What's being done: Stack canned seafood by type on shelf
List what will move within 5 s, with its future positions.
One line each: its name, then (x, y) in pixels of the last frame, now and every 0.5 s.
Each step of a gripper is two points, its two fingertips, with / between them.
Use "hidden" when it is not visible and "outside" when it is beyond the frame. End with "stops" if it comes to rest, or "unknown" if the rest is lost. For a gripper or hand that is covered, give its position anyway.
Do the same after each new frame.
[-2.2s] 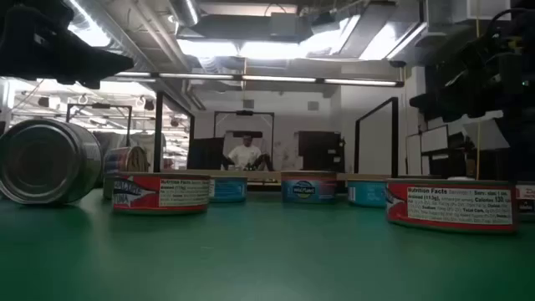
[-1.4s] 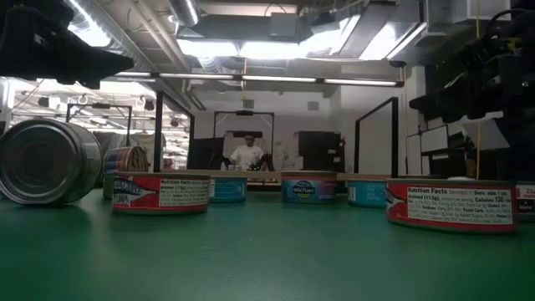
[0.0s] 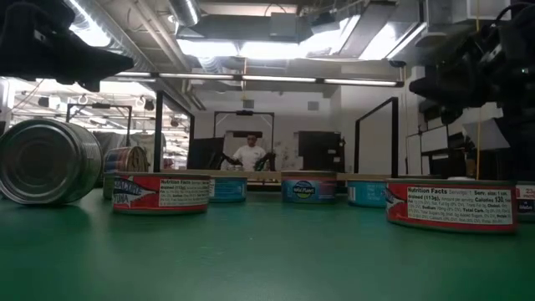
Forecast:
red tuna can: (451, 205) (451, 205) (451, 205) (451, 205) (451, 205) (445, 204) (418, 201) (408, 200) (383, 192) (353, 183) (336, 176)
robot's left gripper: (133, 63)/(133, 63) (133, 63)/(133, 62) (133, 63)/(133, 62) (133, 63)/(133, 62) (133, 63)/(133, 62) (133, 63)/(133, 62) (133, 63)/(133, 62) (132, 47)/(131, 46) (142, 19)/(141, 18) outside (283, 51)/(279, 47)
robot's right gripper: (410, 88)/(409, 91) (434, 27)/(414, 49) outside outside outside/(482, 129) outside/(465, 186) (474, 198)/(463, 194) (462, 193)/(461, 192) (404, 169)/(403, 169) (369, 163)/(369, 163) (347, 148)/(347, 148)

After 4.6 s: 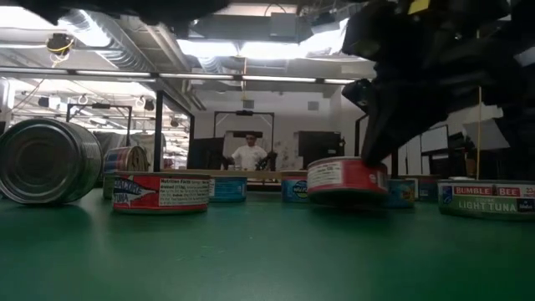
red tuna can: (347, 181) (334, 175) (328, 172) (324, 170) (320, 168) (315, 164) (311, 158) (327, 131) (345, 92) (334, 127) (326, 145)
robot's left gripper: (235, 4)/(233, 1) (289, 68)/(284, 68) (316, 117)/(308, 135) (314, 129)/(301, 154) (312, 134)/(300, 159) (310, 157)/(298, 186) (317, 144)/(312, 160) (335, 111)/(333, 126) (354, 71)/(358, 81) (336, 120)/(339, 129) (332, 140)/(334, 150)
robot's right gripper: (366, 163)/(366, 163) (345, 147)/(345, 147) (339, 144)/(339, 144) (333, 140)/(333, 140) (329, 136)/(329, 136) (320, 128)/(320, 128) (321, 125)/(319, 127) (355, 54)/(345, 67) outside outside outside

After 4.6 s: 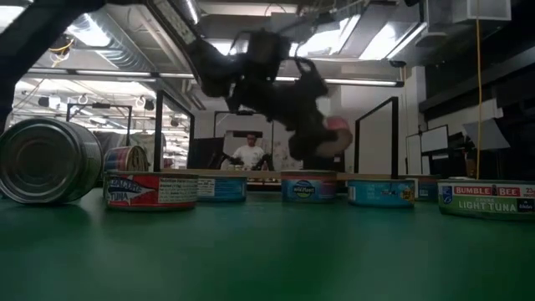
red tuna can: (330, 137) (325, 147) (319, 157) (314, 165) stops
robot's left gripper: (334, 130)/(337, 139) (331, 142)/(334, 152) (328, 146)/(332, 159) (339, 125)/(346, 139) (354, 116)/(361, 129) (329, 132)/(327, 142) (306, 162)/(304, 174) (295, 178)/(291, 191) (296, 181)/(295, 184) (298, 180)/(298, 180) (299, 172)/(299, 172)
robot's right gripper: outside outside outside outside outside (398, 1)/(385, 14) (389, 67)/(375, 73) (386, 82)/(372, 87) (386, 82)/(372, 87) (382, 95)/(359, 99) (359, 153)/(337, 133)

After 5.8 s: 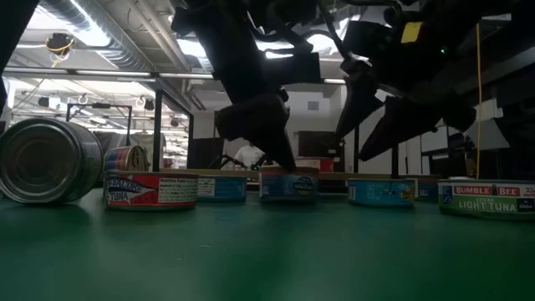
blue and pink Wild Planet can: (288, 185) (290, 184) (293, 181) (300, 172) (308, 169) (321, 167) (309, 153) (292, 137) (274, 120) (275, 136) (269, 148)
robot's left gripper: (291, 166)/(291, 166) (290, 167)/(290, 167) (295, 163)/(295, 163) (303, 142)/(303, 142) (313, 138)/(313, 138) (327, 130)/(327, 130) (327, 129)/(328, 129) (290, 67)/(289, 60) (261, 50)/(260, 45) (263, 59)/(263, 55) (263, 64)/(263, 61)
robot's right gripper: (361, 159)/(338, 138) (402, 147)/(376, 130) (378, 149)/(357, 131) (348, 160)/(335, 133) (342, 171)/(326, 140) (342, 174)/(327, 143) (340, 170)/(330, 152) (313, 135)/(304, 117) (281, 125)/(279, 110) (280, 140)/(278, 128) (272, 151)/(272, 139)

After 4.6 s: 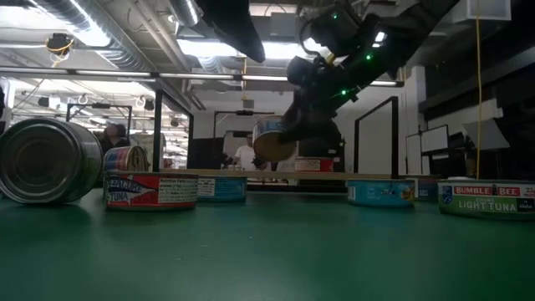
blue and pink Wild Planet can: (275, 139) (267, 150) (266, 152) (264, 153) (262, 160) stops
robot's left gripper: (263, 61)/(263, 58) (263, 64)/(264, 61) (263, 64)/(263, 61) (263, 64)/(263, 61) (263, 64)/(263, 61) (243, 69)/(241, 65) (225, 117)/(222, 115) (211, 158)/(207, 161) (220, 174)/(215, 180) (219, 180)/(216, 187) (219, 182)/(219, 184)
robot's right gripper: (279, 140)/(278, 129) (271, 153)/(271, 142) (271, 158)/(271, 144) (269, 157)/(270, 139) (273, 161)/(272, 143) (280, 127)/(278, 110) (309, 121)/(289, 101) (314, 112)/(283, 94) (310, 108)/(281, 92) (307, 105)/(278, 89) (307, 105)/(278, 89)

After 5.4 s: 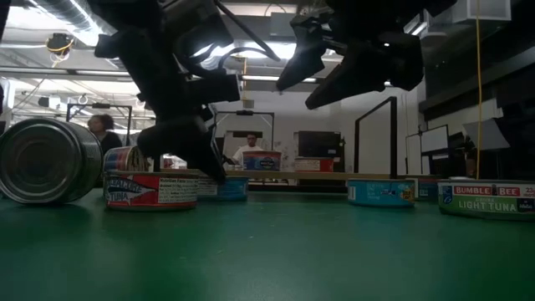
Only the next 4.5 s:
light blue can: (222, 188) (232, 183) (249, 172) (258, 164) (261, 159) (251, 147) (229, 117) (226, 132) (223, 143) (222, 149)
robot's left gripper: (221, 182)/(221, 182) (237, 170)/(237, 170) (258, 148)/(258, 148) (270, 133)/(270, 133) (270, 132)/(270, 131) (257, 85)/(258, 78) (229, 25)/(228, 15) (226, 26)/(224, 17) (224, 30)/(223, 21) (224, 30)/(223, 22)
robot's right gripper: (305, 107)/(277, 90) (291, 154)/(270, 129) (291, 173)/(272, 145) (286, 169)/(271, 143) (283, 163)/(277, 152) (274, 156)/(268, 145) (243, 115)/(241, 105) (234, 133)/(235, 125) (234, 151)/(234, 143) (233, 153)/(234, 145)

